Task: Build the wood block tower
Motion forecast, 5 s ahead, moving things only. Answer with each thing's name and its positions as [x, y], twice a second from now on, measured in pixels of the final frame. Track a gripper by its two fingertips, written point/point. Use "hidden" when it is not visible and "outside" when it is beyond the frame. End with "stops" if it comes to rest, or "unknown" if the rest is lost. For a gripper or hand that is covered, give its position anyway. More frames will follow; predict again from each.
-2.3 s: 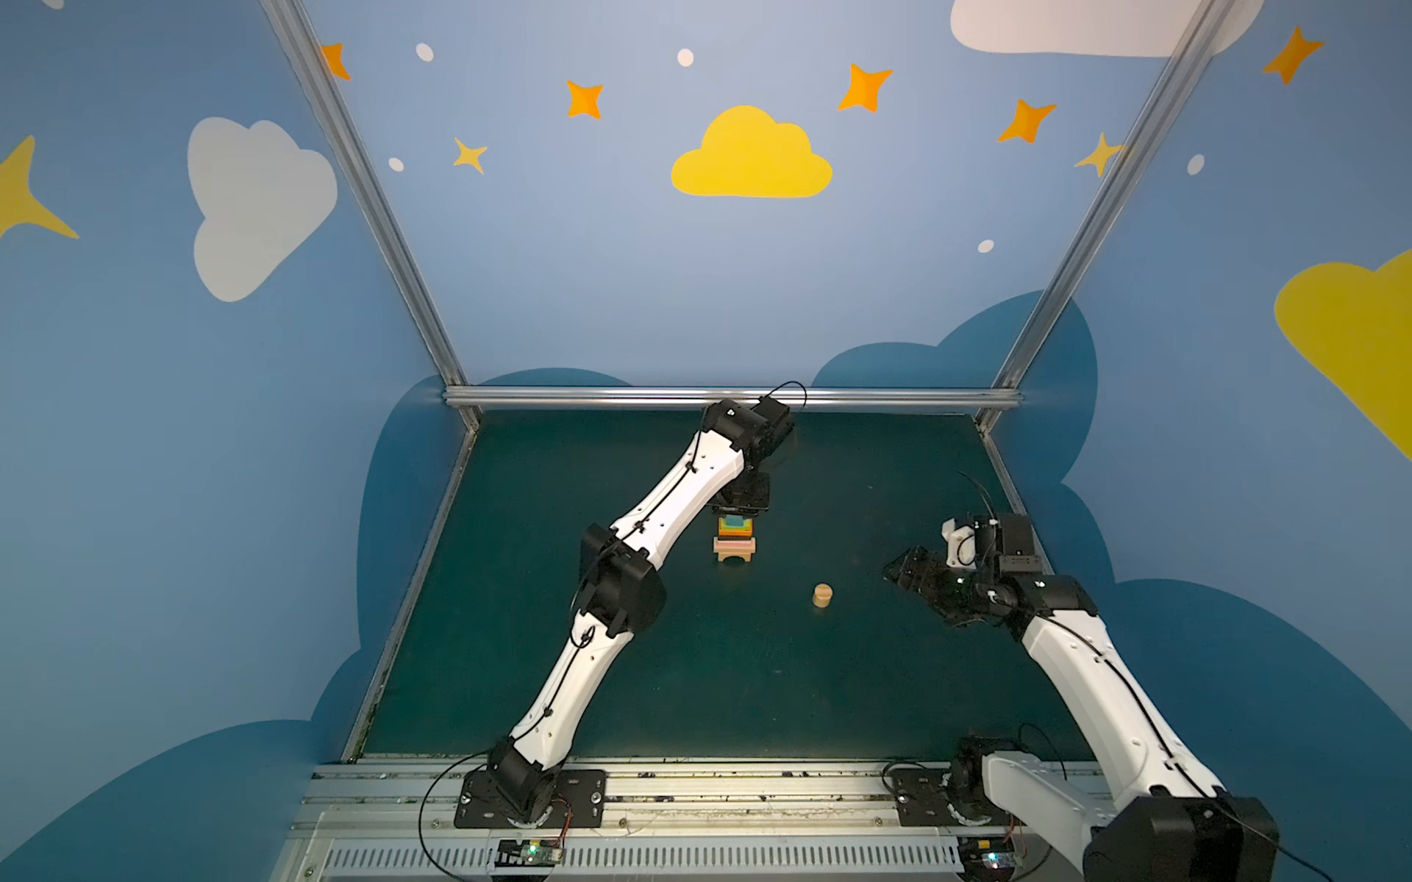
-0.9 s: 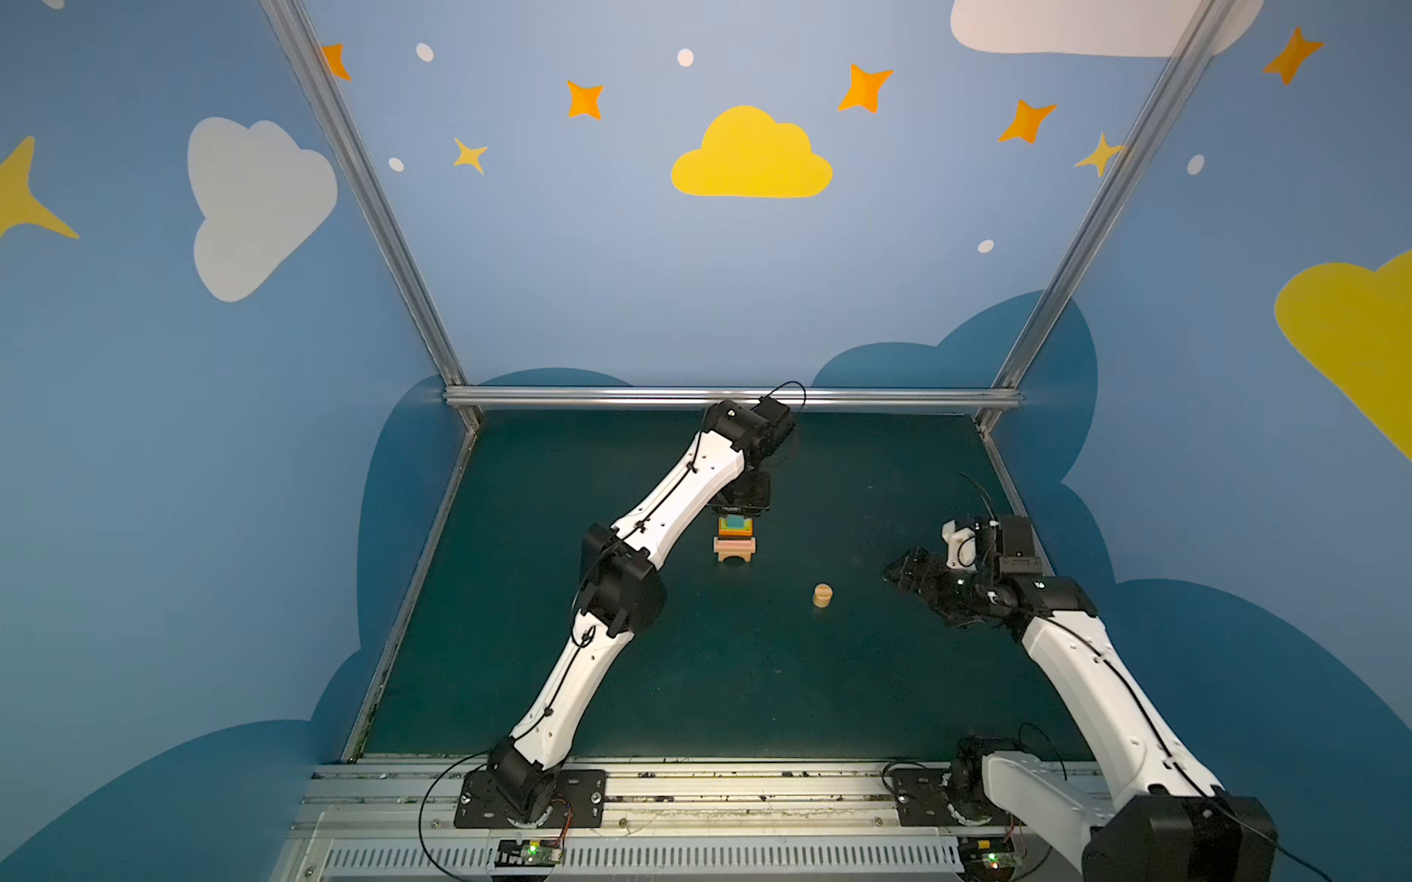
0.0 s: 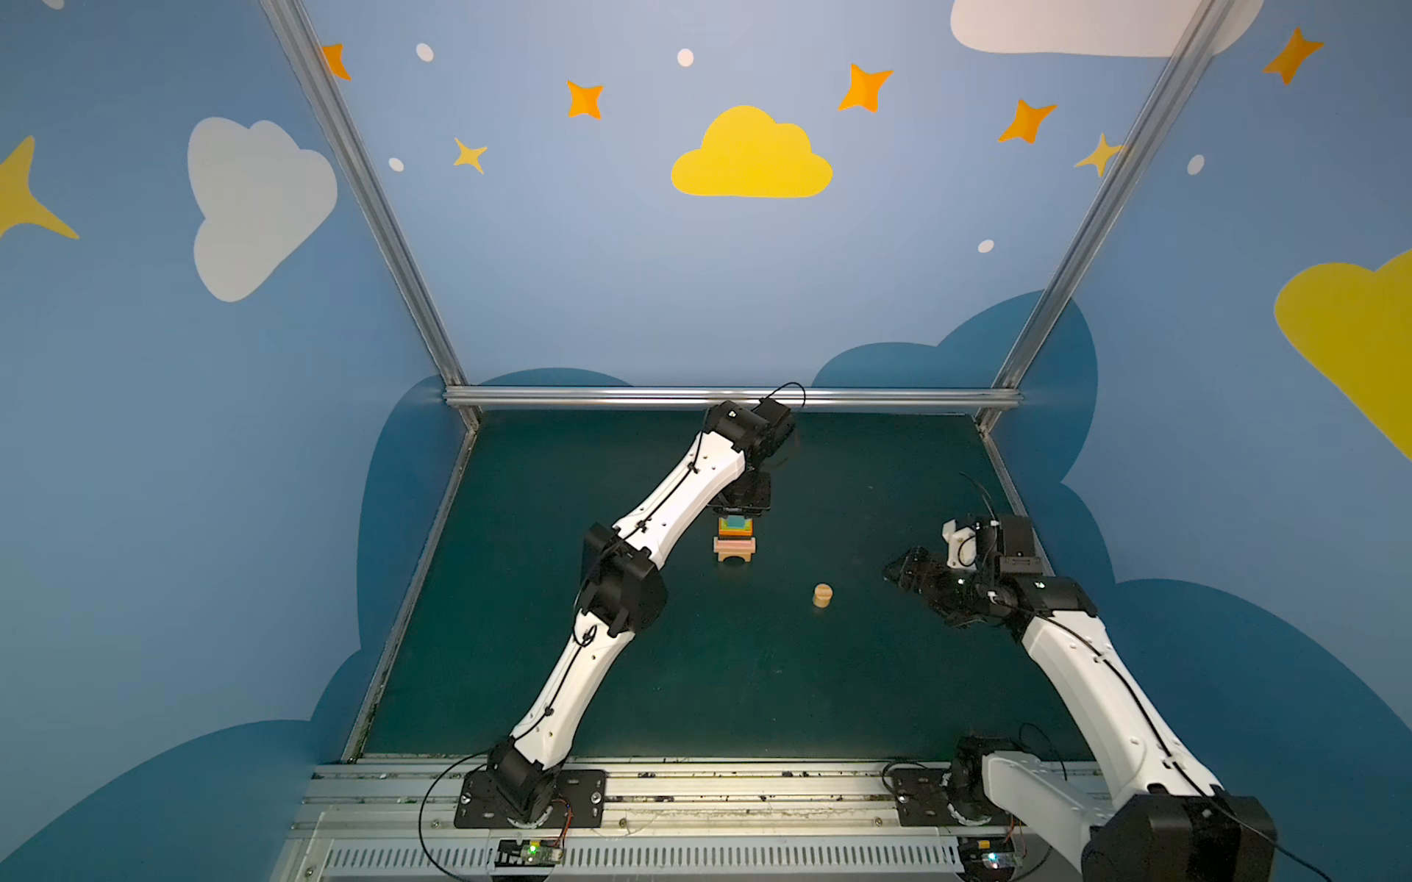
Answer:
robot's left gripper: [726, 514]/[744, 515] [720, 513]/[749, 514] [716, 508]/[755, 508] [704, 460]/[747, 457] [669, 471]/[713, 469] [599, 494]/[653, 491] [576, 525]/[636, 530] [551, 535]/[615, 537] [544, 534]/[607, 533] stops
robot's right gripper: [885, 571]/[920, 595] [885, 571]/[920, 595] [886, 570]/[921, 594] [885, 569]/[914, 592] [861, 565]/[887, 582] [839, 567]/[872, 581] [825, 575]/[864, 585] [805, 576]/[845, 580] [802, 587]/[842, 587] stops

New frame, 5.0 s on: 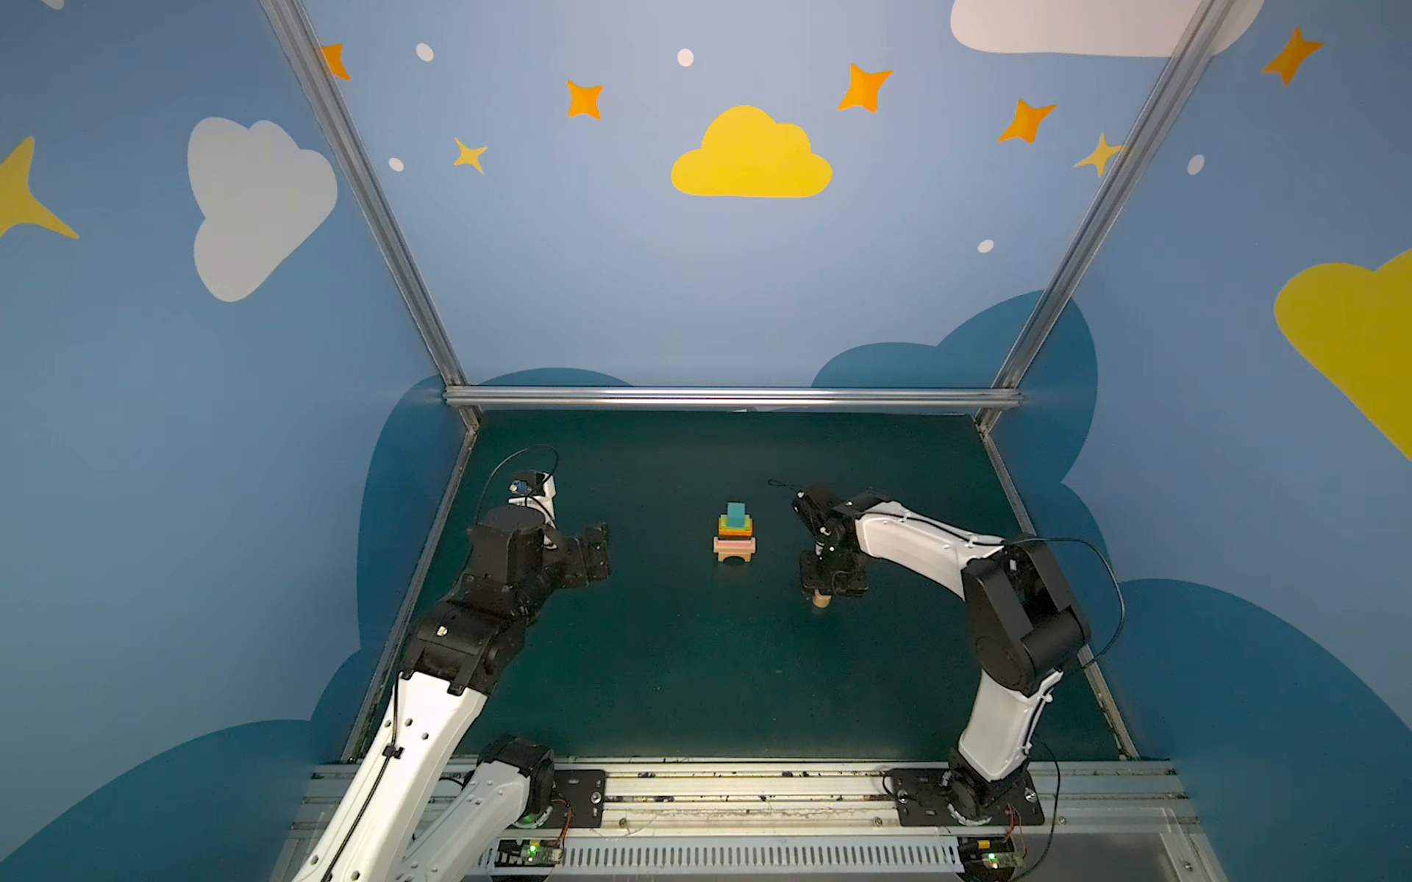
natural wood cylinder: [823, 595] [823, 595] [823, 595] [823, 595] [821, 581] [811, 536] [785, 506] [762, 495] [747, 498] stops
robot's right gripper: [809, 594]/[837, 595] [812, 599]/[834, 600] [815, 596]/[835, 598] [815, 596]/[832, 597] [817, 590]/[831, 591] [807, 530]/[820, 529] [777, 508]/[790, 504] [754, 498]/[766, 493] [737, 503]/[749, 499] stops

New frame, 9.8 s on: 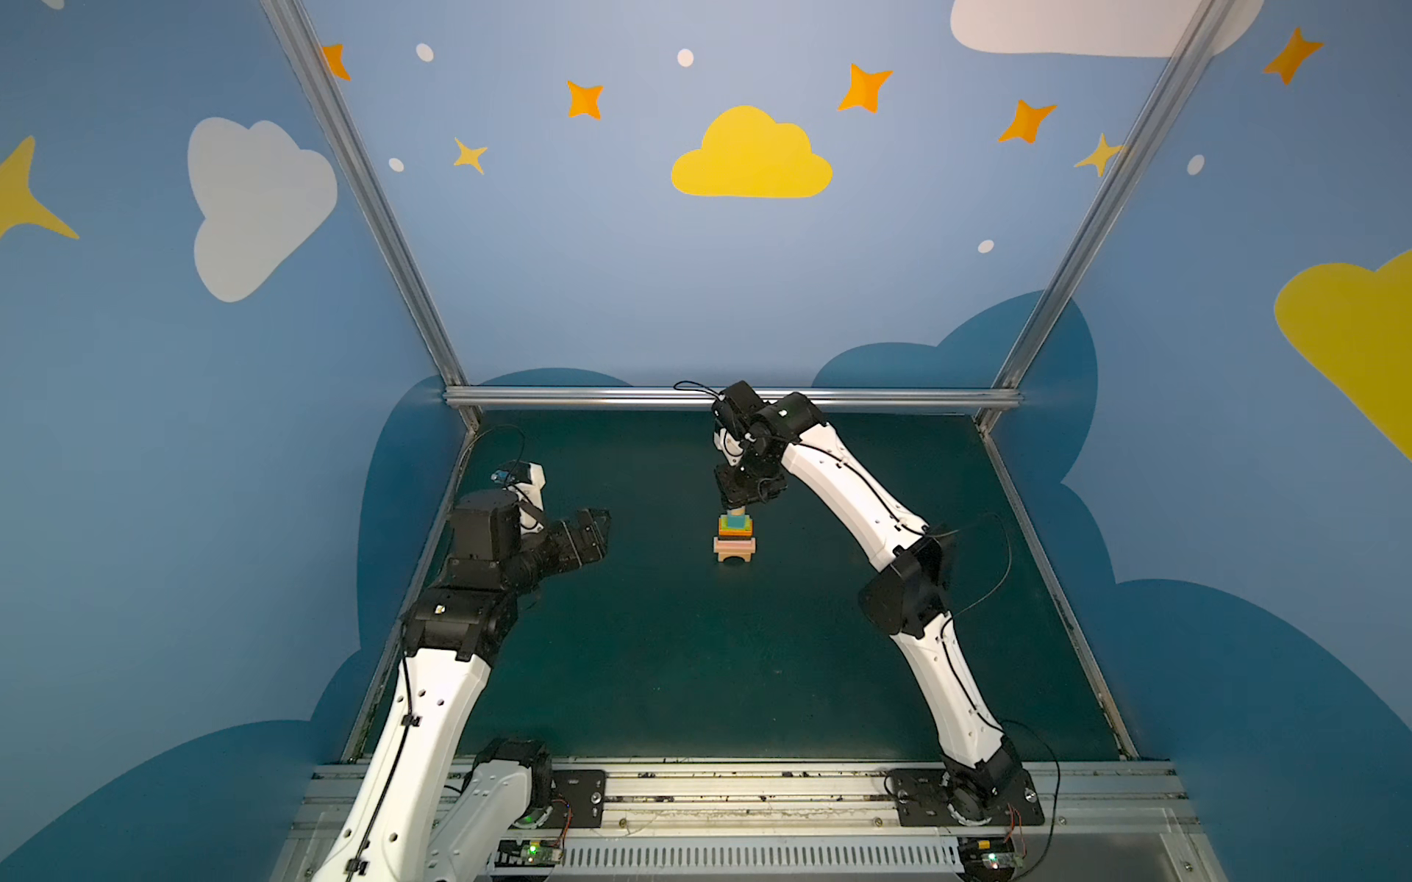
robot's right gripper: [724, 506]/[744, 500] [717, 507]/[750, 499] [724, 494]/[761, 485] [769, 522]/[793, 519] [775, 561]/[775, 561] [744, 550]/[744, 550] [741, 540]/[741, 540] [743, 538]/[743, 538] [742, 531]/[742, 531] stops

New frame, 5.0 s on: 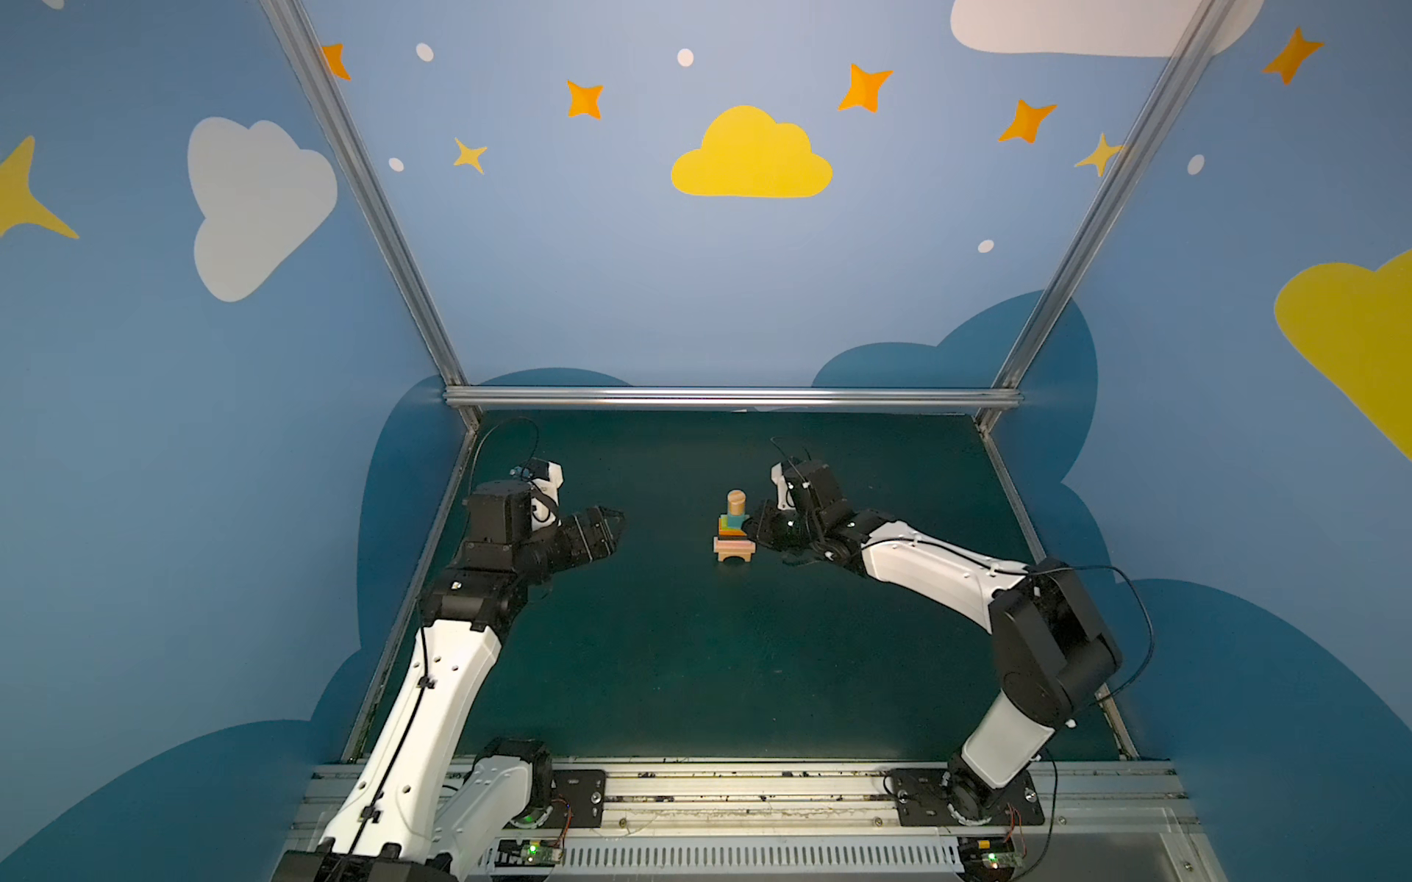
robot's left gripper: [580, 531]/[622, 518] [579, 531]/[622, 518] [579, 531]/[622, 518] [579, 531]/[622, 518] [579, 531]/[622, 518] [579, 531]/[622, 518] [575, 530]/[618, 517] [561, 537]/[611, 525] [516, 542]/[577, 526] [498, 577]/[556, 561] [520, 560]/[575, 550]
robot's right gripper: [743, 526]/[743, 526] [743, 526]/[743, 526] [743, 526]/[743, 526] [744, 526]/[744, 526] [744, 525]/[744, 525] [756, 529]/[756, 529] [801, 533]/[801, 533] [892, 531]/[921, 544] [923, 535]/[971, 552] [914, 553]/[962, 564] [891, 544]/[937, 546]

